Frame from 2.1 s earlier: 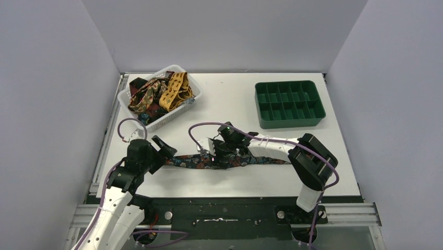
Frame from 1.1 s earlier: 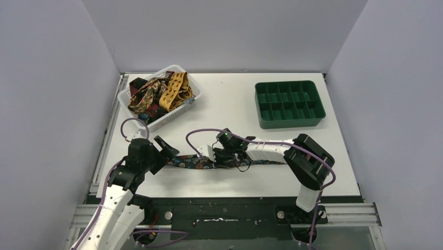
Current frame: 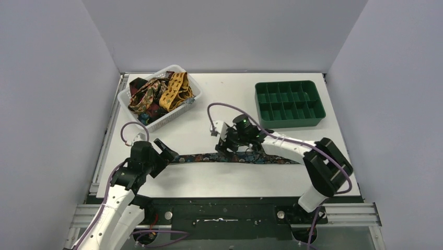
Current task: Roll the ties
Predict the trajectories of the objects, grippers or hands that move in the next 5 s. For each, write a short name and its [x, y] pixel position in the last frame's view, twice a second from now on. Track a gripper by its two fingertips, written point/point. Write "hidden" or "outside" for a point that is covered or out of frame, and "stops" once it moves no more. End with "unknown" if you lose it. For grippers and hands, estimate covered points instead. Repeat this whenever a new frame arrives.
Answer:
dark floral tie: [241, 158] [246, 157] [247, 157] [248, 158] [250, 159] [251, 161] [251, 161] [252, 160] [255, 157] stops
robot's right gripper: [218, 153]/[222, 139] [244, 147]/[257, 140] [234, 160]/[239, 143] [235, 157]/[236, 149] [238, 164]/[238, 157] [239, 150]/[247, 135] [284, 144]/[302, 153] [283, 144]/[299, 154] [295, 139]/[310, 151] [257, 129]/[269, 129] [212, 152]/[221, 142]

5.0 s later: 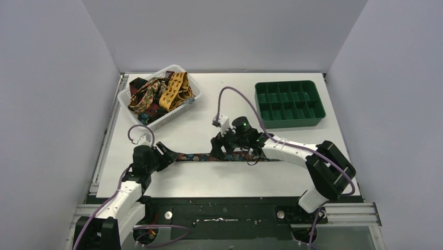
robot's left gripper: [169, 159]/[177, 154] [172, 158]/[174, 156] [173, 158]/[173, 158] [169, 167]/[177, 159] [169, 168]/[177, 159] [164, 169]/[172, 158] [169, 168]/[176, 159] [173, 169]/[180, 160] [176, 170]/[182, 162] [178, 171]/[183, 165] [179, 172]/[182, 169]
robot's right gripper: [210, 154]/[219, 143] [192, 159]/[196, 141] [192, 162]/[192, 152] [198, 169]/[197, 165] [199, 176]/[195, 160] [186, 176]/[184, 165] [190, 173]/[187, 161] [195, 157]/[201, 142] [201, 160]/[209, 155] [199, 157]/[205, 153] [195, 166]/[200, 160]

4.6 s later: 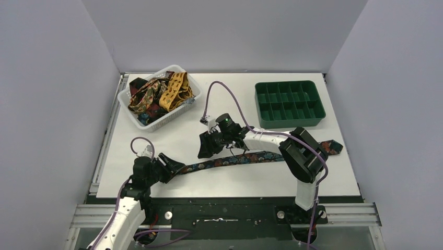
robot's right gripper: [198, 157]/[204, 153] [194, 168]/[199, 161] [197, 165]/[202, 153] [189, 161]/[193, 151] [193, 148]/[209, 137] [197, 149]/[203, 150] [188, 159]/[190, 159] stops

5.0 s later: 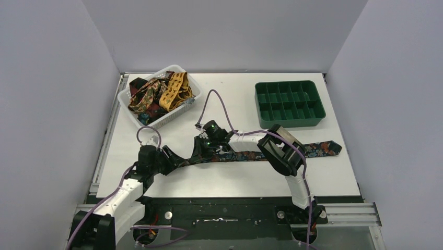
robot's left gripper: [179, 165]/[184, 160] [180, 164]/[181, 163] [177, 162]/[178, 161] [176, 160]/[177, 159] [185, 154]/[186, 154] [198, 157]/[199, 157] [201, 156]/[201, 155] [210, 155]/[211, 155] [211, 156]/[214, 155] [211, 152]/[218, 150] [194, 150]/[202, 147]
robot's right gripper: [191, 162]/[192, 162] [190, 162]/[192, 162] [194, 158]/[196, 158] [198, 160]/[199, 160] [198, 160]/[199, 160] [199, 159]/[200, 159] [215, 146]/[217, 147] [222, 144]/[225, 144] [222, 144]/[226, 145] [222, 143]/[228, 145] [212, 150]/[218, 151]

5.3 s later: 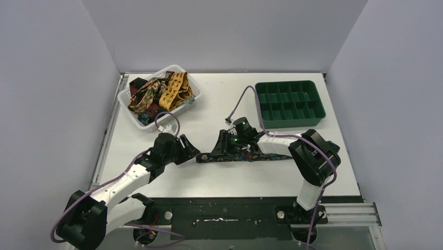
dark floral tie: [269, 155] [269, 155] [269, 155] [269, 155] [269, 155] [269, 155] [268, 155] [264, 155] [255, 155] stops
robot's left gripper: [191, 155]/[199, 151] [194, 159]/[201, 156] [195, 160]/[201, 157] [196, 159]/[200, 158] [191, 158]/[200, 155] [178, 155]/[188, 149] [174, 161]/[183, 154] [173, 161]/[182, 155] [169, 159]/[179, 151] [170, 163]/[180, 154] [173, 164]/[183, 155]
robot's right gripper: [212, 154]/[217, 155] [213, 154]/[217, 155] [213, 151]/[218, 152] [211, 150]/[219, 148] [209, 158]/[216, 143] [205, 162]/[205, 145] [208, 163]/[207, 153] [203, 161]/[202, 156] [195, 165]/[194, 150] [200, 138]/[214, 126] [199, 155]/[206, 155]

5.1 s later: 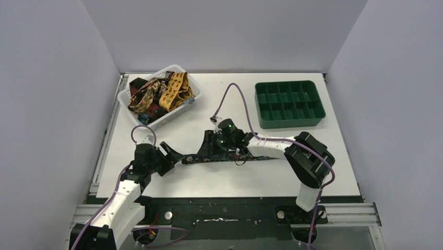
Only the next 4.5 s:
robot's left gripper: [174, 164]/[183, 156] [176, 164]/[184, 156] [179, 163]/[186, 156] [181, 162]/[187, 157] [184, 161]/[189, 158] [186, 159]/[187, 158] [183, 155]/[185, 154] [178, 151]/[180, 151] [183, 150]/[185, 150] [194, 150]/[196, 150]
robot's right gripper: [198, 153]/[205, 153] [200, 157]/[204, 157] [201, 158]/[205, 158] [203, 158]/[206, 158] [203, 159]/[205, 159] [202, 158]/[205, 159] [205, 150]/[211, 151] [214, 147]/[220, 148] [226, 139]/[232, 140] [231, 136]/[238, 138]

